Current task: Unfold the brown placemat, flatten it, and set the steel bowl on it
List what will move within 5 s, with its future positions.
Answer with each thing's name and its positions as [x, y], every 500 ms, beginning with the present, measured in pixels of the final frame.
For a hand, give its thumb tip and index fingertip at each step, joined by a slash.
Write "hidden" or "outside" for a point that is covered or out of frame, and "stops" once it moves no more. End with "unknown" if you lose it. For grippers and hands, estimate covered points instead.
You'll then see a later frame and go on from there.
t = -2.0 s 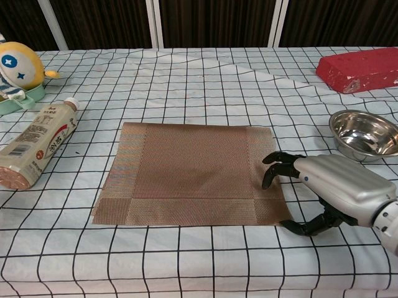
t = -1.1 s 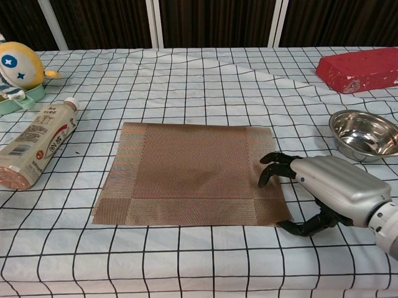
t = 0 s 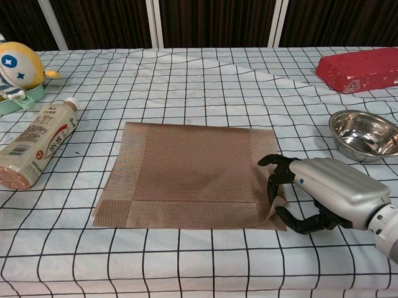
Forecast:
brown placemat: [195, 176] [195, 177] [203, 164] [209, 146] [210, 135] [209, 137] stops
left robot hand: outside outside outside outside outside outside outside outside outside [19, 160]/[60, 97] [93, 196]/[137, 145]
right robot hand: [277, 209]/[272, 204] [272, 202]/[266, 197] [270, 122]/[266, 113] [263, 64]/[263, 51] [252, 43]/[258, 28] [251, 54]/[259, 9] [313, 86]/[309, 14] outside outside outside outside

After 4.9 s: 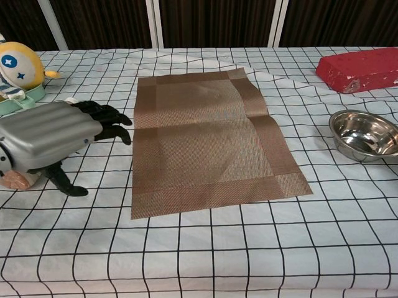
brown placemat: [208, 140] [208, 140] [208, 140] [209, 140] [211, 138] [212, 137] [212, 137] [218, 140] [219, 149] [198, 156] [156, 154]
left robot hand: [86, 192]/[129, 143] [121, 210]/[169, 153] [132, 215]/[181, 160] [128, 218]/[176, 165] [138, 211]/[176, 174] [150, 200]/[174, 177] [161, 188]/[170, 180] [179, 191]/[183, 188] [180, 201]/[185, 199] [118, 170]/[123, 169] [44, 109]/[49, 106]

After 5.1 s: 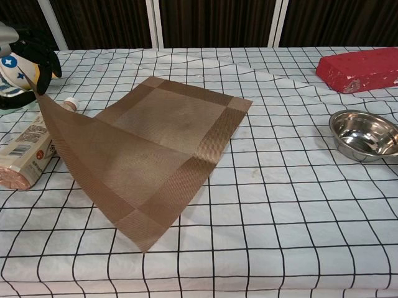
brown placemat: [144, 151] [109, 133] [103, 146] stops
left robot hand: [35, 95]/[40, 92] [3, 60]/[10, 57] outside outside outside outside outside outside outside outside outside
right robot hand: outside outside outside outside outside [322, 69]/[303, 12] [288, 102]/[252, 62] [258, 109]/[226, 72] [246, 113]/[216, 78] [239, 120]/[209, 88] [234, 124]/[206, 92]

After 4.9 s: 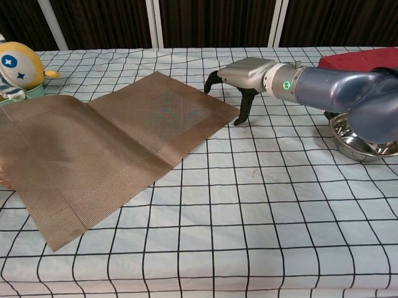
brown placemat: [103, 146] [103, 146] [101, 146] [99, 145] [99, 144] [102, 144] [109, 145] [123, 147] [147, 150] [167, 153] [172, 158]
right robot hand: [235, 124]/[206, 92] [231, 125]/[205, 92] [225, 125]/[203, 93] [220, 123]/[202, 95] [216, 119]/[203, 101] [217, 112]/[213, 109] [220, 108]/[217, 106] [238, 108]/[236, 105] [262, 105]/[260, 102] [280, 105]/[279, 102] [290, 122]/[289, 119]

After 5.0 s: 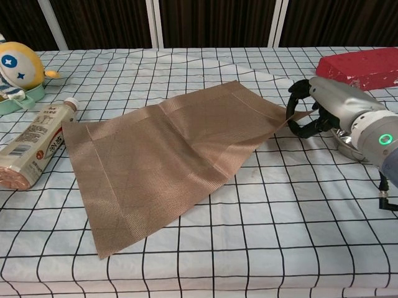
brown placemat: [172, 158] [177, 162] [188, 166] [201, 170] [197, 170] [186, 167] [188, 167] [191, 167] stops
steel bowl: [366, 135] [368, 135] [376, 135] [386, 135] stops
right robot hand: [290, 122]/[289, 119] [300, 138]/[299, 134] [314, 150]/[313, 146] [328, 156]/[328, 152] [324, 164]/[324, 160] [311, 168]/[311, 163] [308, 176]/[320, 132] outside outside outside outside

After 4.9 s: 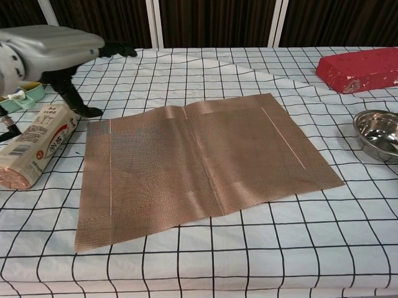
brown placemat: [192, 168] [192, 168] [192, 168] [192, 168] [192, 168] [195, 170] [197, 171] [202, 172] [212, 178] [217, 184] [206, 185]
left robot hand: [101, 113]/[136, 55] [137, 144]/[169, 97] [154, 154]/[184, 112] [162, 158]/[190, 126] [163, 159]/[194, 133] [171, 156]/[204, 132] [191, 161]/[225, 138] [207, 170]/[242, 146] [216, 179]/[254, 156] [214, 187]/[258, 166] [202, 189]/[246, 168]

